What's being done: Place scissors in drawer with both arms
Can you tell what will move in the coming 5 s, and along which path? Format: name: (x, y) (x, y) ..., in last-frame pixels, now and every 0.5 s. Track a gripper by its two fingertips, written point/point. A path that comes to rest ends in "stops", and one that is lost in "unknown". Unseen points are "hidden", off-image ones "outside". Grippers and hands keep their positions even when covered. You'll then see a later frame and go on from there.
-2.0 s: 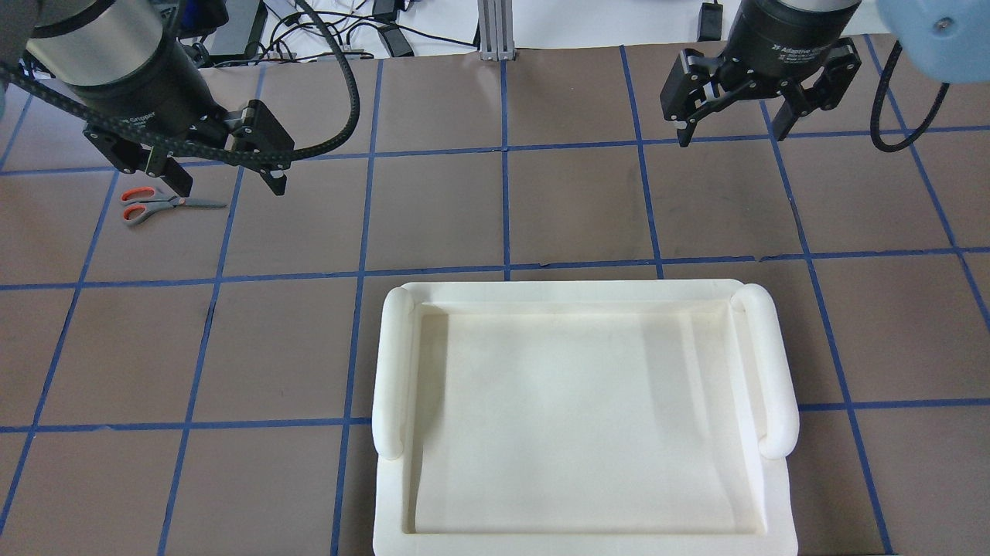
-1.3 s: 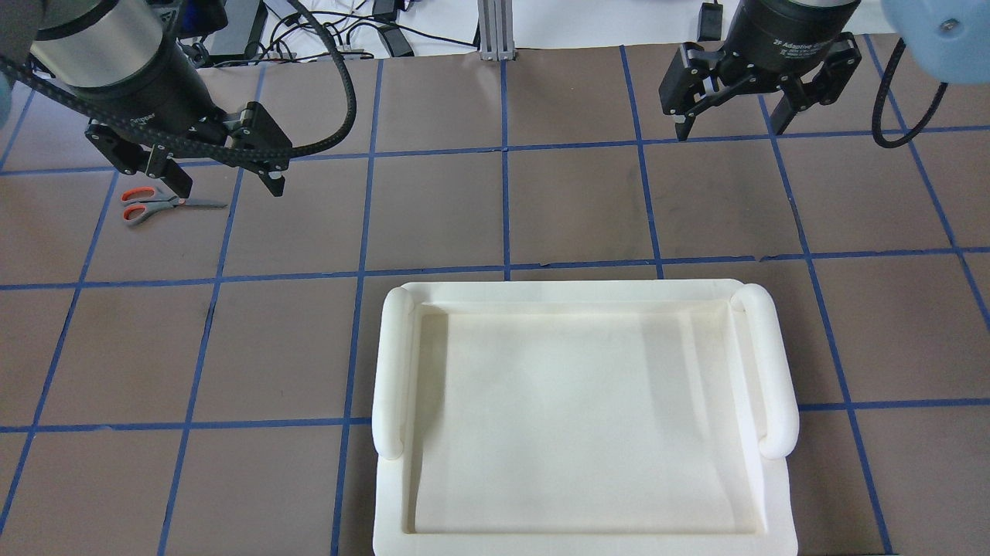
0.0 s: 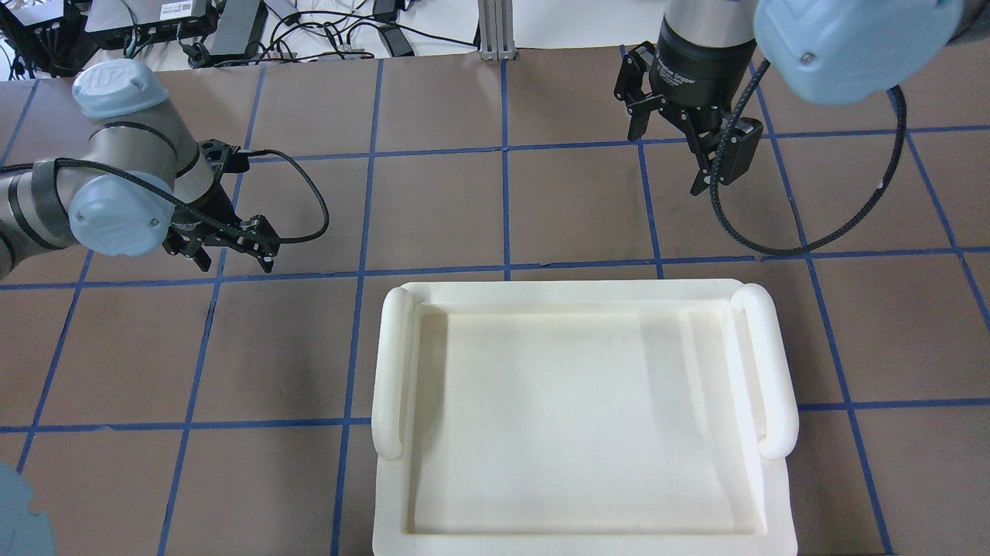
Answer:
robot's left gripper: (212, 266)/(268, 268) (189, 236)/(232, 255) (185, 190)/(197, 231) (186, 177)/(180, 221) (184, 179)/(175, 221) (184, 185)/(176, 223) (178, 189)/(171, 226) (180, 195)/(174, 224) (180, 202)/(177, 218) (179, 199)/(177, 215) (193, 185)/(191, 201)
robot's right gripper: (638, 140)/(696, 189) (586, 181)/(620, 233) (559, 211)/(583, 260) (545, 231)/(564, 277) (539, 243)/(554, 287) (537, 252)/(550, 296) (541, 262)/(553, 305) (543, 266)/(552, 309) stops

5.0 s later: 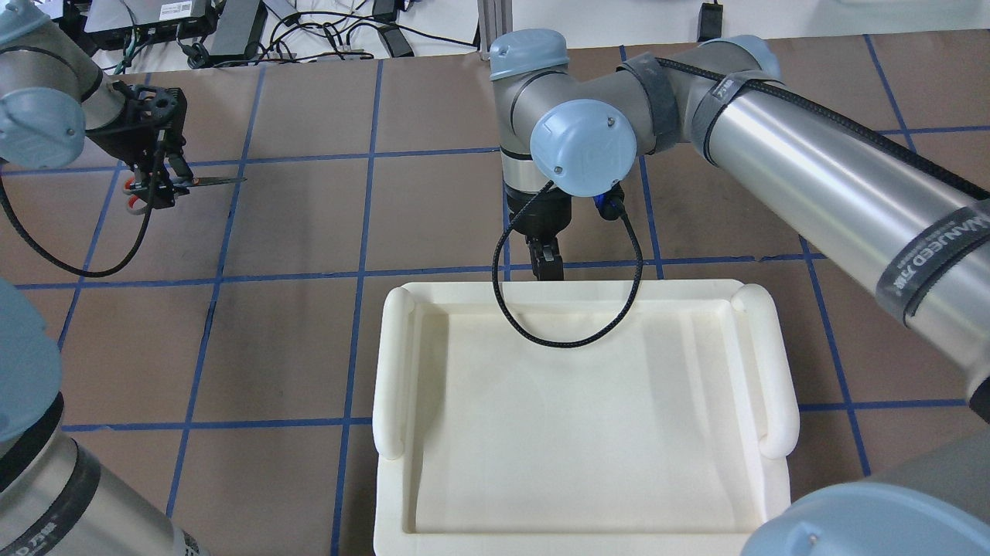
orange-handled scissors: (173, 187) (194, 164) (225, 172) (237, 191) (241, 193) (245, 193) (248, 192) (250, 187) (251, 184) (248, 182) (244, 180)
wooden drawer with white handle: hidden hidden hidden hidden hidden hidden (557, 343) (557, 328) (557, 316) (556, 306) (555, 297)
robot's left gripper: (194, 182)/(191, 199) (219, 156)/(213, 176) (251, 168)/(242, 192) (265, 188)/(254, 215) (273, 191)/(262, 217) (273, 189)/(263, 216) (274, 187)/(264, 214) (277, 181)/(268, 207) (276, 180)/(267, 206) (275, 178)/(266, 206) (268, 174)/(259, 201)
robot's right gripper: (542, 272)/(552, 313) (542, 271)/(552, 313) (542, 273)/(552, 314) (544, 280)/(553, 321) (538, 266)/(552, 308) (535, 251)/(551, 294) (533, 231)/(550, 273) (532, 217)/(550, 258) (531, 206)/(549, 246) (532, 198)/(552, 238) (529, 190)/(549, 230)

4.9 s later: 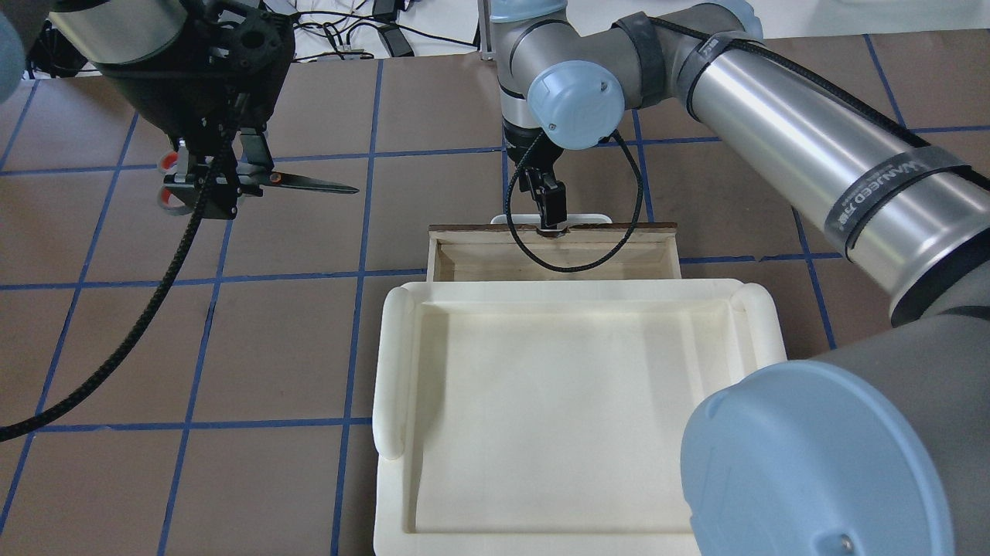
orange-handled scissors: (244, 181) (240, 178) (240, 178) (240, 178) (241, 179) (245, 179) (287, 185) (381, 200) (470, 225) (521, 248) (535, 260)
wooden drawer with white handle: (555, 298) (554, 291) (555, 282) stops
robot's left gripper: (270, 176)/(261, 203) (266, 173)/(257, 200) (267, 172)/(258, 199) (266, 174)/(258, 201) (267, 174)/(259, 201) (270, 175)/(261, 202) (290, 177)/(283, 204) (377, 189)/(374, 214) (485, 218)/(484, 240) (533, 243)/(535, 264) (546, 261)/(547, 282)
robot's right gripper: (530, 192)/(550, 231) (527, 188)/(548, 226) (528, 180)/(550, 217) (526, 174)/(549, 212) (526, 172)/(549, 209) (530, 166)/(555, 205) (568, 133)/(604, 173) (632, 102)/(693, 132) (689, 90)/(762, 102) (725, 85)/(800, 89) (740, 82)/(818, 85)

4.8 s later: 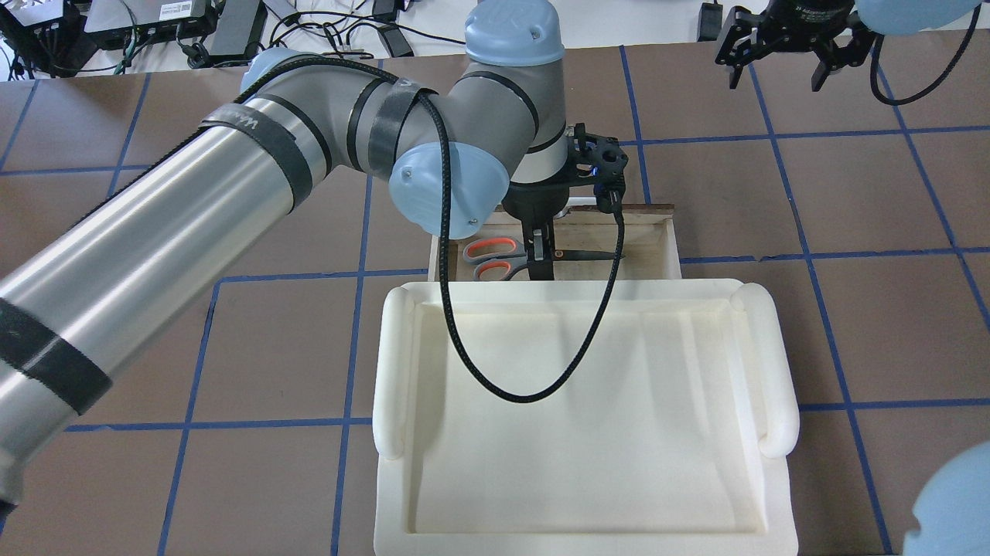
orange-handled scissors: (535, 256) (535, 264) (535, 271) (537, 278) stops
robot's left gripper: (544, 253)/(545, 274) (545, 268)/(546, 288) (544, 273)/(545, 294) (545, 263)/(546, 298) (542, 239)/(545, 288) (493, 183)/(509, 235) (391, 131)/(428, 182) (269, 138)/(344, 175) (215, 137)/(304, 150) (190, 161)/(281, 165) (188, 166)/(280, 170)
robot's right gripper: (737, 82)/(813, 85) (741, 88)/(819, 91) (738, 88)/(816, 91) (701, 85)/(778, 90) (667, 96)/(747, 97) (667, 98)/(747, 100) (669, 104)/(750, 105) (674, 111)/(755, 111) (673, 123)/(754, 123) stops

